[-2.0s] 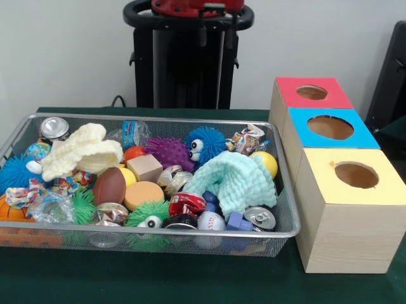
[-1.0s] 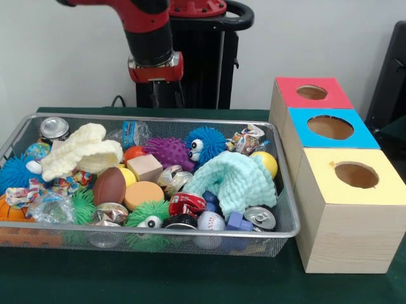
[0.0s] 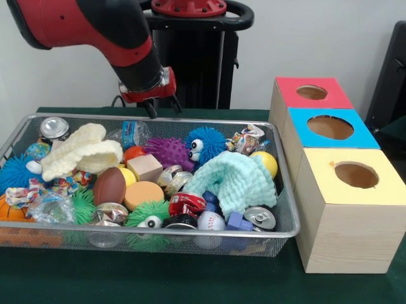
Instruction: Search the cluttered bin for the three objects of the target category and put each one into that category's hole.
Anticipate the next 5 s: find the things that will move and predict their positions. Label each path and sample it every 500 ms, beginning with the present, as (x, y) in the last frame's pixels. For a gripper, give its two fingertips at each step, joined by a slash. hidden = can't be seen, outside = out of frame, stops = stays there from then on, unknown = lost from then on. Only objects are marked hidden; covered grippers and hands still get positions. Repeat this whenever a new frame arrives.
pale yellow cloth: (82, 153) (82, 153) (82, 153) (82, 153) (82, 153) (79, 161) (80, 162) (81, 161) (80, 156) (81, 151) (82, 151)
gripper: (174, 113)/(156, 117) (172, 114)/(153, 118) (143, 103)/(121, 105) (126, 100)/(101, 102) (117, 136)/(91, 138) (105, 166)/(79, 168) (90, 183)/(90, 183) (92, 183)/(92, 183) (109, 166)/(83, 168) (107, 153)/(81, 155) (95, 155)/(70, 157)

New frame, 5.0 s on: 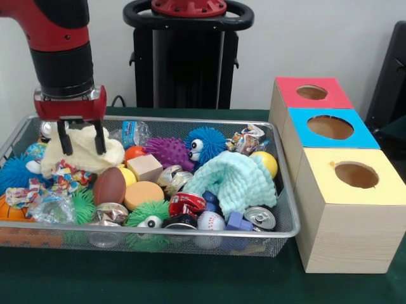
pale yellow cloth: (82, 151) (85, 156) (88, 155) (95, 153) (95, 150) (96, 148) (99, 148) (100, 148) (110, 147) (117, 145) (118, 144)
gripper: (95, 155)/(70, 157) (92, 183)/(92, 183) (98, 180)/(98, 180) (119, 170)/(96, 173) (119, 157)/(95, 160) (110, 134)/(87, 136) (119, 126)/(96, 128) (130, 124)/(108, 127) (154, 132)/(133, 137) (159, 142)/(159, 142) (154, 132)/(154, 132)

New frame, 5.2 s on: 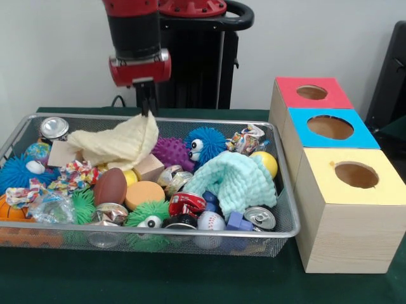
pale yellow cloth: (118, 143) (143, 112) (180, 82) (180, 116) (172, 160) stops
gripper: (150, 117)/(150, 117) (149, 53)/(149, 53) (178, 5)/(178, 5) outside outside (195, 10)/(166, 10) (180, 64)/(153, 66) (173, 83)/(149, 84) (154, 83)/(132, 82) (143, 83)/(124, 79) (132, 88)/(117, 80)

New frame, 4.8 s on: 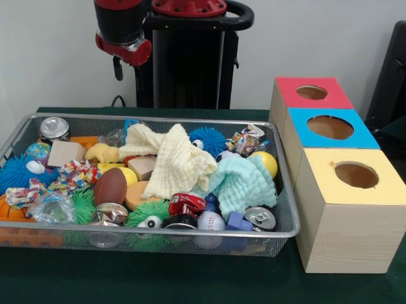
gripper: (134, 86)/(119, 79) (131, 95)/(117, 87) (126, 108)/(113, 100) (117, 120)/(104, 111) (117, 121)/(104, 112) (115, 115)/(101, 106) (109, 107)/(94, 97) (103, 114)/(87, 104) (98, 125)/(80, 115) (102, 134)/(84, 124) (107, 136)/(89, 126)

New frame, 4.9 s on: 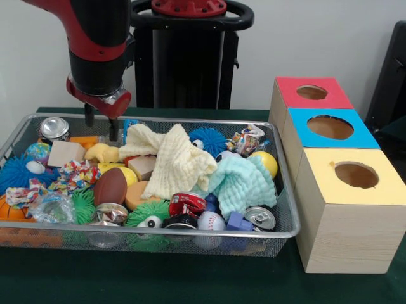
gripper: (107, 136)/(89, 125) (107, 141)/(89, 131) (102, 151)/(85, 141) (106, 150)/(89, 140) (116, 145)/(100, 135) (118, 145)/(102, 136) (118, 147)/(102, 137) (120, 148)/(104, 139) (119, 151)/(104, 142) (117, 151)/(101, 142) (112, 150)/(97, 140)

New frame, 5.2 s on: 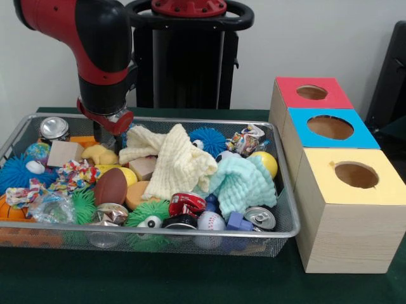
brown toy football: (110, 187) (110, 187) (111, 187) (111, 187) (111, 188) (112, 188) (112, 188) (112, 188) (115, 190) (119, 193) (121, 196)
gripper: (113, 150)/(97, 140) (114, 151)/(99, 141) (104, 150)/(102, 149) (104, 150)/(104, 150) (112, 154)/(100, 147) (113, 155)/(97, 145) (111, 152)/(95, 143) (105, 155)/(88, 145) (99, 180)/(79, 176) (114, 189)/(91, 189) (124, 160)/(101, 160)

